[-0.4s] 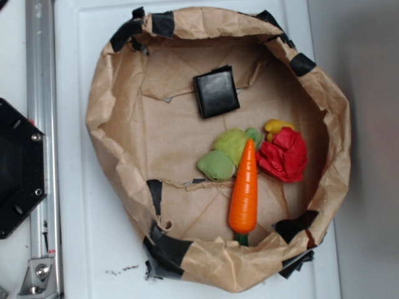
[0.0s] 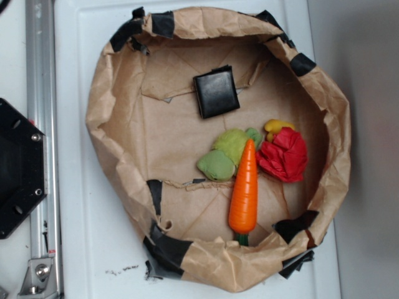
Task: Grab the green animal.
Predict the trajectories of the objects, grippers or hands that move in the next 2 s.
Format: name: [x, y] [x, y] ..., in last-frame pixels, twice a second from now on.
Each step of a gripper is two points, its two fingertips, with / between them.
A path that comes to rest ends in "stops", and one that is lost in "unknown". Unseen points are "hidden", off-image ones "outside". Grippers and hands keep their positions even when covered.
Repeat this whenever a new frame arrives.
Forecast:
green plush turtle: [228, 153] [228, 153] [229, 154] [236, 164] [218, 148]
orange plastic carrot: [244, 194] [244, 194] [250, 195] [276, 193] [269, 186]
red crumpled paper: [284, 156] [284, 156] [288, 157] [304, 157] [301, 161]
black leather wallet: [216, 92] [216, 92] hidden [234, 95] hidden
robot's right gripper: outside [134, 105]/[152, 174] [208, 110]/[231, 161] [245, 144]/[259, 192] [230, 129]/[236, 167]

